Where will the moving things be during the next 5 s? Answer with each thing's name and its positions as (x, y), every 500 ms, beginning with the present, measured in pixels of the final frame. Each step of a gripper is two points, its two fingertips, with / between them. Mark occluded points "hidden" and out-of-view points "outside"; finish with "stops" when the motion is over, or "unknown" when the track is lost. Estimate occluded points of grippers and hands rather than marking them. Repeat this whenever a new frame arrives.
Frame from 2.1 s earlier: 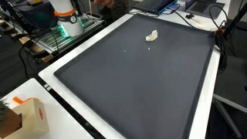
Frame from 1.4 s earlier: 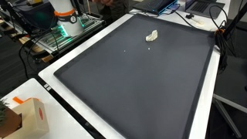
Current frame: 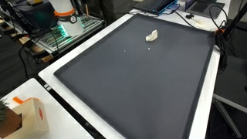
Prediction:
thin wooden stick: (86, 9) (86, 9) (86, 9) (104, 16) (119, 16) (130, 16) (137, 15) (142, 16) (146, 17) (149, 20) (152, 23)
gripper: (84, 4)/(87, 3) (84, 4)/(87, 3) (84, 4)/(87, 3) (100, 12)/(102, 11) (119, 17)/(120, 15) (129, 17)/(130, 14) (137, 16)/(137, 14) (142, 17)/(142, 15) (145, 19)/(146, 16) (148, 21)/(149, 19) (150, 25)/(151, 22)

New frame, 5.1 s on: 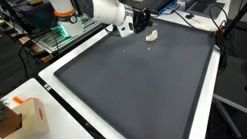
thin wooden stick: (152, 24) (152, 27) (152, 27) (151, 26) (149, 25) (145, 24) (142, 23) (138, 22) (137, 20) (135, 18) (133, 20)
gripper: (150, 25)/(151, 23) (149, 29)/(151, 27) (149, 28)/(150, 26) (148, 26)/(149, 24) (146, 24)/(147, 22) (141, 26)/(143, 24) (140, 23)/(141, 21) (137, 17)/(138, 16) (134, 14)/(135, 13) stops

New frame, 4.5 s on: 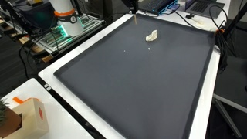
thin wooden stick: (135, 18) (133, 20) (131, 21) (129, 23) (132, 26) (134, 29) (137, 31) (139, 32) (141, 32) (142, 34) (145, 35)
gripper: (134, 14)/(135, 13) (134, 15)/(135, 14) (129, 14)/(131, 14) (130, 17)/(132, 18) (133, 21)/(135, 22) (136, 23)/(138, 25) (139, 27)/(141, 28) (142, 26)/(143, 27) (142, 28)/(144, 28) (144, 29)/(145, 30) (146, 30)/(148, 31)

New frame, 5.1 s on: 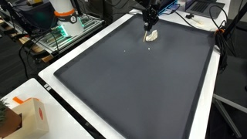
thin wooden stick: (146, 35) (152, 34) (156, 28) (156, 16) (157, 5) (156, 3) (155, 6) (154, 12) (153, 18) (153, 22) (153, 26)
gripper: (147, 30)/(148, 31) (153, 30)/(154, 31) (158, 25)/(159, 25) (157, 12)/(158, 12) outside outside outside (154, 10)/(155, 9) (153, 16)/(154, 15) (153, 21)/(154, 20) (153, 25)/(154, 23)

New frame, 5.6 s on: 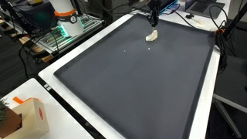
thin wooden stick: (154, 30) (153, 31) (153, 33) (153, 33) (153, 34) (153, 33) (154, 31) (156, 26) (156, 22) (155, 17) (155, 14)
gripper: (154, 27)/(154, 25) (152, 28)/(153, 27) (153, 29)/(154, 28) (153, 31)/(154, 30) (153, 31)/(154, 30) (153, 31)/(154, 30) (154, 29)/(155, 28) (157, 23)/(157, 22) (157, 17)/(158, 16) (156, 12)/(157, 11) (155, 10)/(156, 9)

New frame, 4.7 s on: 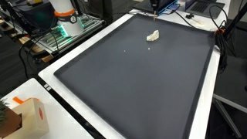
thin wooden stick: (155, 15) (154, 14) (153, 18) (152, 22) (148, 27) (147, 31) (146, 34) (147, 37) (148, 38) (149, 38) (151, 37)
gripper: (155, 10)/(156, 9) (155, 9)/(156, 9) (155, 12)/(157, 11) (153, 17)/(155, 16) (149, 22)/(151, 22) (148, 26)/(150, 26) (148, 29)/(150, 30) (149, 32)/(151, 33) (150, 33)/(151, 34) (151, 33)/(152, 33) (154, 32)/(155, 32)

